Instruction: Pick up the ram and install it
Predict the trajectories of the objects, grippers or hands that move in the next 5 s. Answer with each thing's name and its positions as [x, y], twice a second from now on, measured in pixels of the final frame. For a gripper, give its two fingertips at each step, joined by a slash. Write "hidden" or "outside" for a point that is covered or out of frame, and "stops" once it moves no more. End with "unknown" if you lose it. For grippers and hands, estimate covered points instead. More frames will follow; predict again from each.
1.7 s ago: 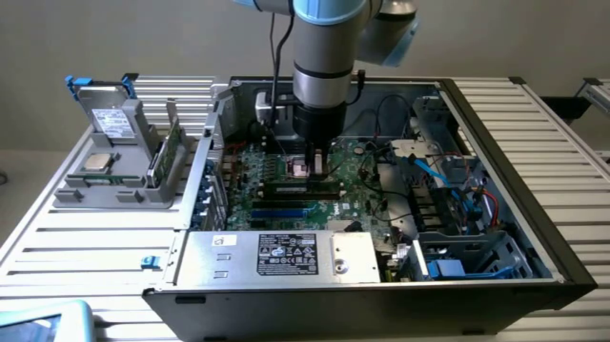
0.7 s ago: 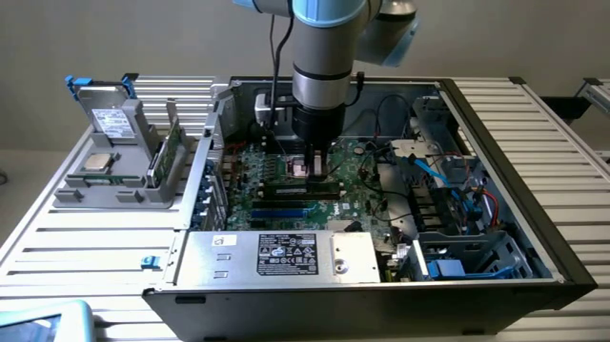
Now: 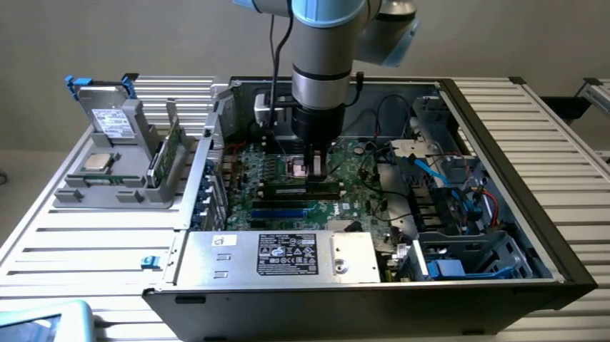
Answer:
gripper: [311, 185]/[311, 186] [311, 185]/[311, 187] [311, 186]/[311, 187] [311, 185]/[311, 188] [312, 182]/[312, 186] [319, 176]/[319, 180] [321, 175]/[322, 179] stops

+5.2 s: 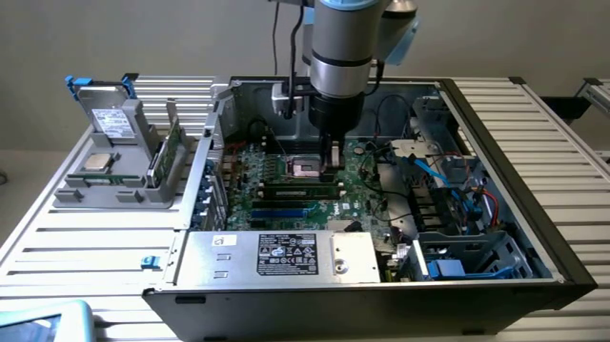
gripper: [326, 179]/[326, 179] [327, 181]/[327, 181] [326, 183]/[326, 183] [326, 184]/[326, 185] [326, 185]/[326, 185] [326, 186]/[326, 186] [326, 186]/[326, 186] [320, 180]/[320, 181] [308, 180]/[308, 181] [301, 182]/[301, 182] [299, 183]/[299, 184]

